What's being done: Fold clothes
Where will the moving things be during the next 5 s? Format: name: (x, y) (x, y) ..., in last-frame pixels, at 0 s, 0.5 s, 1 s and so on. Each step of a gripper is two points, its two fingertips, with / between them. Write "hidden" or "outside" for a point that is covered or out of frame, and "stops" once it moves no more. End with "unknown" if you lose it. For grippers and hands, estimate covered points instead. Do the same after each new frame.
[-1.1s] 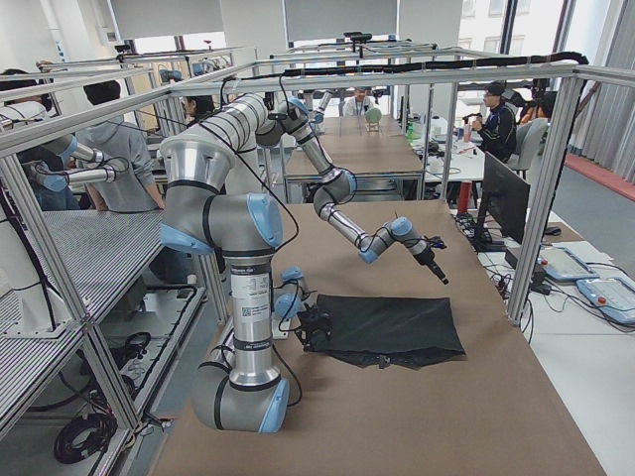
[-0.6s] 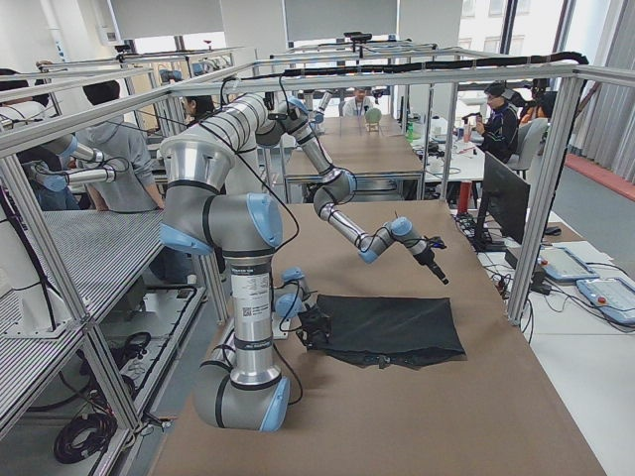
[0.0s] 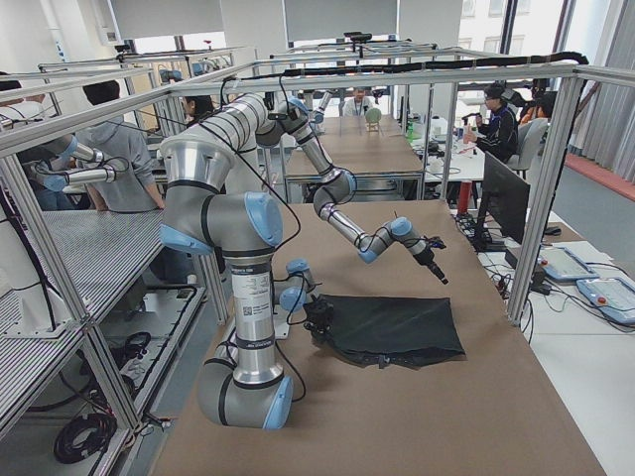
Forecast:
black garment: (389, 330) (388, 330) (388, 330) (388, 330) (388, 330) (388, 330) (395, 330) (402, 329) (406, 330) stops
left gripper: (330, 329)/(327, 332) (327, 328)/(324, 331) (326, 328)/(323, 331) (326, 328)/(323, 331) (326, 328)/(323, 331) (326, 328)/(323, 331) (354, 322)/(351, 325) (382, 316)/(379, 319) (403, 317)/(400, 320) (418, 323)/(415, 326) (433, 329)/(429, 332)
right gripper: (447, 282)/(444, 285) (399, 279)/(392, 279) (365, 284)/(359, 284) (335, 290)/(330, 292) (328, 293)/(324, 295) (324, 295)/(321, 297) (357, 283)/(354, 285) (391, 271)/(388, 273) (411, 270)/(408, 272) (422, 276)/(419, 279) (433, 283)/(430, 286)

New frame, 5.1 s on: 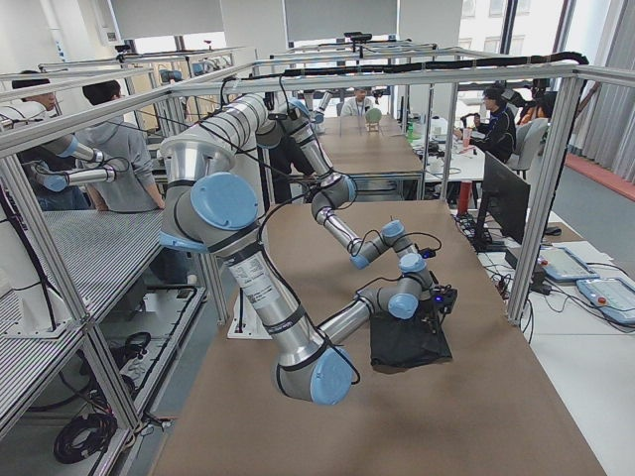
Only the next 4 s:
left gripper: (438, 331)/(434, 333) (440, 331)/(435, 334) (442, 330)/(436, 335) (448, 335)/(442, 340) (457, 343)/(451, 347) (466, 350)/(460, 354) outside outside outside
right gripper: (437, 285)/(434, 288) (441, 283)/(438, 286) (445, 280)/(442, 283) (447, 277)/(442, 279) (447, 272)/(440, 273) (447, 268)/(438, 268) (437, 251)/(427, 250) (416, 222)/(407, 221) (402, 203)/(395, 202)

